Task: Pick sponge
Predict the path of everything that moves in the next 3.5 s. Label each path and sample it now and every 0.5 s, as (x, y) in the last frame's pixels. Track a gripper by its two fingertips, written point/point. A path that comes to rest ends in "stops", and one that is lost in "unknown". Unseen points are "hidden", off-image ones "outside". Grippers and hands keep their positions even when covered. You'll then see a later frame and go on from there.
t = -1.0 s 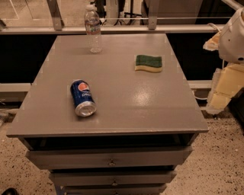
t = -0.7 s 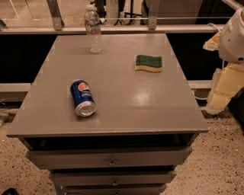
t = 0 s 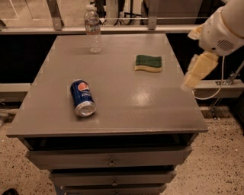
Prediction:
green and yellow sponge: (149, 64) (149, 64) (149, 64) (149, 64) (148, 63) (148, 62) (148, 54) (148, 48)
robot gripper with yellow fingers: (185, 89)/(188, 73) (170, 78)/(175, 64) (159, 70)/(165, 58) (152, 70)/(159, 58) (148, 69)/(155, 58) (147, 66)/(153, 57) (147, 58)/(153, 49) (147, 53)/(154, 43)

